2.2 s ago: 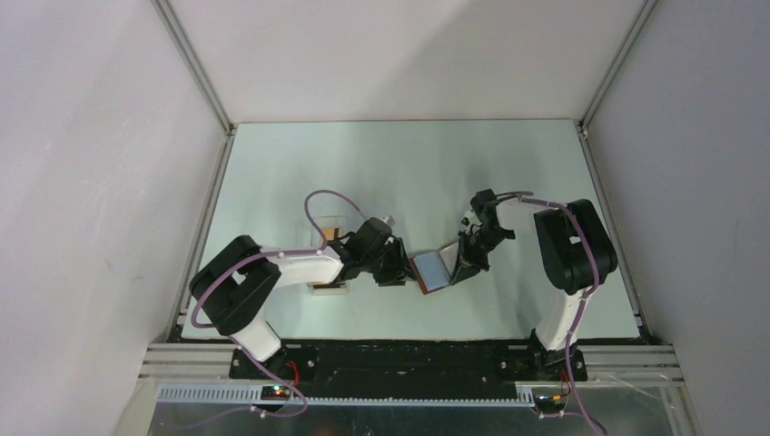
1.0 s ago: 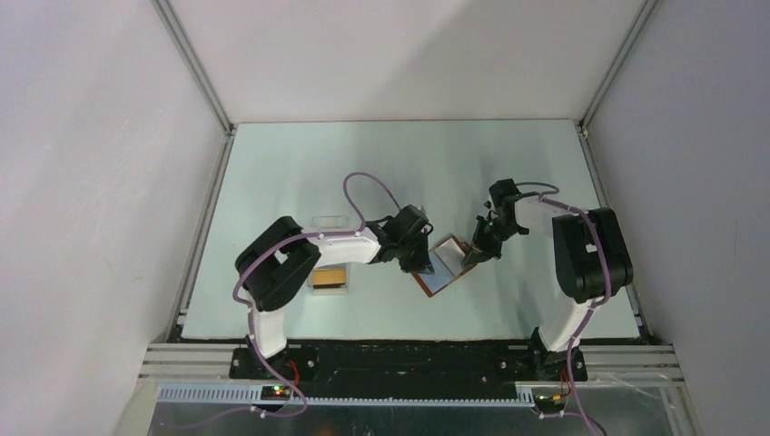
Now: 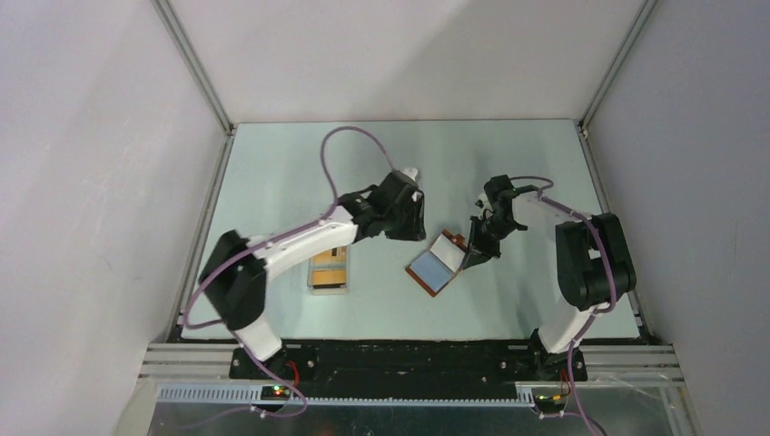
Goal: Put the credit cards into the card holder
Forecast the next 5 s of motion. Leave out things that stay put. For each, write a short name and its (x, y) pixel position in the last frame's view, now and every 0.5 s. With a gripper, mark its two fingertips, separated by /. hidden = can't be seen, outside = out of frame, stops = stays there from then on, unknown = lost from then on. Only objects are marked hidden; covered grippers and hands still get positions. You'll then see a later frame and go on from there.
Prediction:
brown card holder with clear sleeves: (438, 264) (438, 264) (438, 264) (440, 263) (442, 262) (444, 260) (438, 270) (432, 279) stops
robot's left gripper: (411, 234)/(423, 235) (382, 244)/(396, 243) (358, 239)/(374, 237) (396, 255)/(412, 254) (420, 269)/(431, 265) (424, 261)/(424, 261) (417, 270)/(417, 270) (411, 275)/(411, 275) (403, 252)/(414, 255) (427, 274)/(427, 274) (425, 277)/(425, 277)
robot's right gripper: (462, 267)/(462, 267) (459, 260)/(462, 262) (439, 258)/(455, 260) (445, 252)/(466, 255) (445, 252)/(465, 256) (443, 257)/(459, 260) (441, 260)/(449, 261) (443, 266)/(446, 266) (448, 276)/(448, 276) stops

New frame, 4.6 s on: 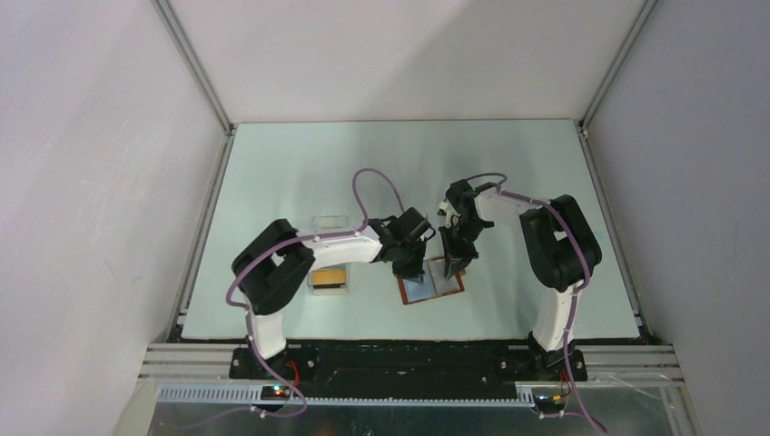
clear plastic card tray: (328, 255) (328, 255) (328, 255) (328, 255) (330, 255) (341, 249) (353, 246) stops
gold credit card with black stripe: hidden hidden (328, 245) (328, 245) (330, 244) (344, 238) (359, 236) (367, 235) stops
robot's left gripper: (422, 279)/(422, 279) (425, 277)/(425, 277) (415, 264)/(416, 264) (356, 230)/(376, 226) (337, 253)/(351, 253) (360, 241)/(360, 241) (375, 238)/(382, 242) (359, 225)/(379, 222) (360, 244)/(375, 233) (360, 244)/(371, 234) (359, 244)/(368, 234)
robot's right gripper: (447, 277)/(448, 277) (449, 278)/(449, 278) (447, 269)/(451, 270) (440, 262)/(448, 264) (443, 261)/(451, 264) (444, 261)/(452, 264) (446, 263)/(454, 265) (445, 257)/(453, 260) (435, 242)/(442, 243) (433, 257)/(433, 257) (441, 267)/(441, 267)

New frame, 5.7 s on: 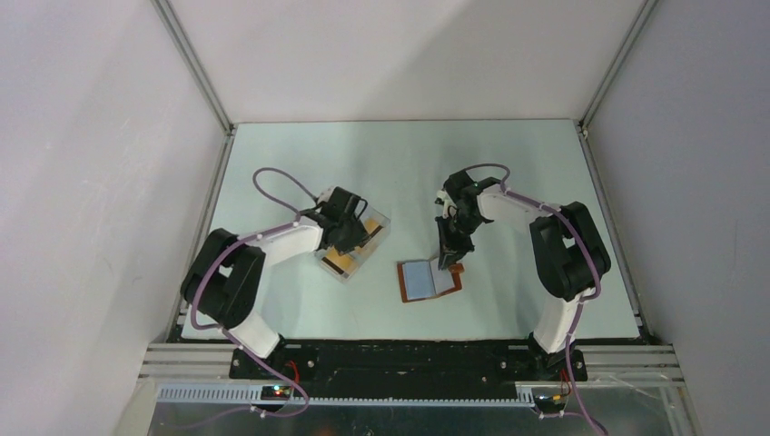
clear plastic card tray: (354, 242) (370, 252) (371, 252) (371, 252) (371, 252) (371, 251) (371, 251) stops
gold credit card with black stripe: (363, 234) (385, 247) (385, 247) (385, 247) (385, 247) (385, 247) (386, 246) (387, 244) (389, 241) (391, 238) (392, 235)
robot's left gripper: (354, 247)/(367, 239) (390, 246)/(403, 246) (378, 240)/(394, 237) (364, 255)/(377, 248) (366, 252)/(378, 246) (368, 252)/(379, 246) (372, 249)/(380, 244) (374, 247)/(378, 245) (377, 239)/(381, 237) (382, 236)/(386, 234) (387, 232)/(391, 231)
robot's right gripper: (441, 267)/(441, 267) (448, 266)/(448, 266) (437, 253)/(442, 256) (424, 247)/(436, 253) (414, 242)/(428, 249) (409, 237)/(425, 246) (405, 236)/(422, 246) (407, 238)/(419, 246) stops

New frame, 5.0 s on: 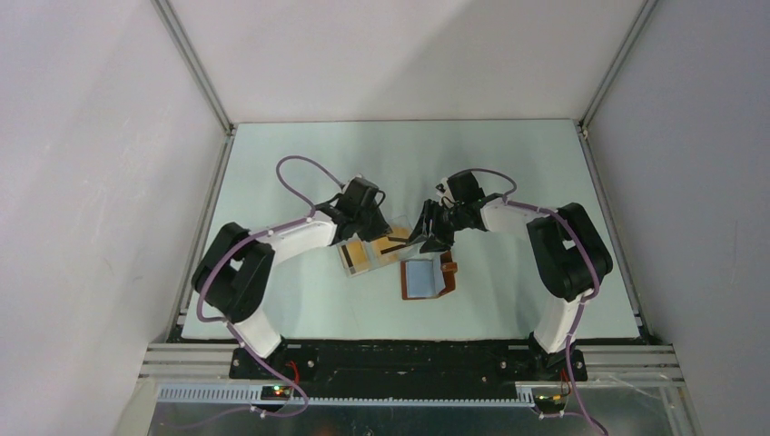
gold credit card with black stripe: (392, 235) (390, 229) (387, 212) (380, 217) (379, 232) (386, 233) (400, 224) (408, 222) (416, 221) (424, 235) (425, 246)
robot's left gripper: (387, 232)/(391, 231) (392, 225)/(392, 225) (389, 209)/(389, 209) (381, 214)/(381, 214) (379, 229)/(379, 229) (381, 234)/(381, 234) (393, 224)/(393, 224) (406, 222)/(406, 222) (405, 225)/(410, 220) (384, 226)/(398, 219) (423, 250)/(427, 250)
robot's right gripper: (407, 243)/(419, 250) (408, 246)/(421, 253) (417, 248)/(432, 253) (413, 259)/(426, 259) (418, 274)/(430, 279) (424, 251)/(437, 271) (414, 231)/(416, 246) (413, 226)/(412, 231) (417, 222)/(417, 222) (426, 242)/(426, 242) (429, 264)/(429, 264)

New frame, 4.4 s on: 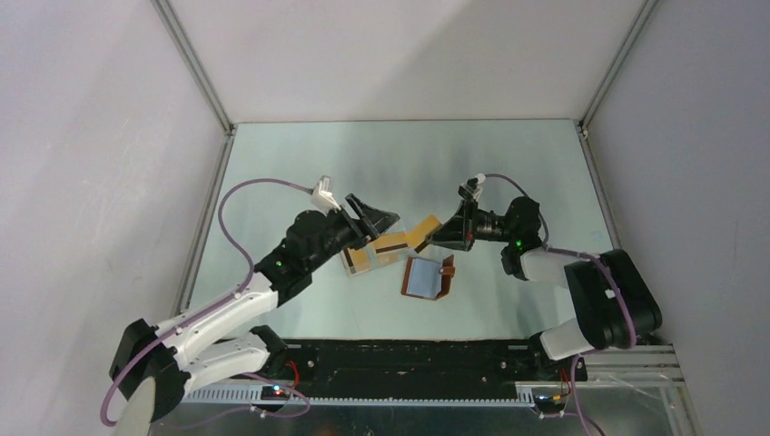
gold credit card with black stripe: (424, 234) (425, 245) (426, 256) (423, 250) (421, 238) (421, 233) (420, 252) (425, 272) (439, 274) (448, 277) (449, 278)
robot's left gripper: (382, 224)/(397, 215) (420, 248)/(426, 247) (427, 255)/(427, 255) (424, 242)/(424, 242) (415, 226)/(415, 226) (417, 226)/(417, 226) (406, 242)/(411, 237) (375, 266)/(386, 260) (403, 268)/(415, 265) (412, 277)/(419, 276) (414, 279)/(418, 278)
robot's right gripper: (425, 238)/(425, 238) (428, 261)/(428, 261) (429, 267)/(430, 267) (428, 245)/(433, 249) (429, 236)/(429, 238) (424, 235)/(424, 236) (420, 254)/(420, 254) (422, 272)/(422, 272) (442, 275)/(442, 275) (454, 281)/(454, 281) (450, 280)/(450, 280)

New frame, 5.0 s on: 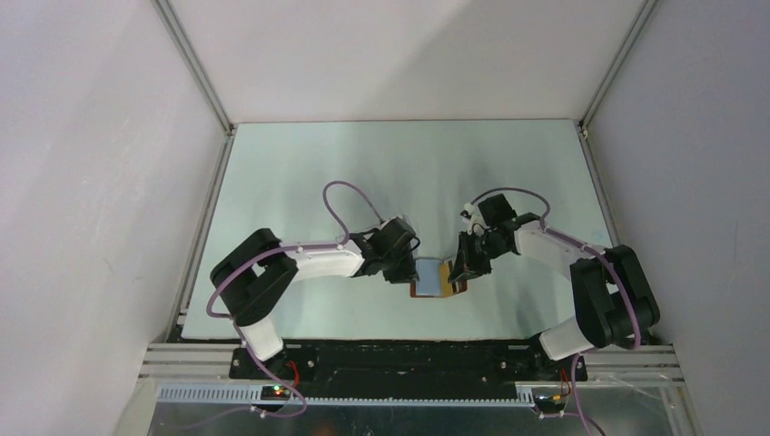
gold credit card with black stripe: (449, 278) (453, 278) (450, 276) (449, 275) (451, 270) (451, 266) (446, 265) (444, 266) (442, 266) (436, 266) (428, 266)
robot's right gripper: (450, 280)/(450, 280) (456, 281)/(456, 281) (449, 278)/(449, 278) (451, 277)/(451, 277) (453, 269)/(453, 269) (451, 266)/(451, 266) (448, 267)/(448, 267) (439, 269)/(445, 271) (432, 266)/(450, 270) (425, 268)/(444, 270) (425, 271)/(437, 272)

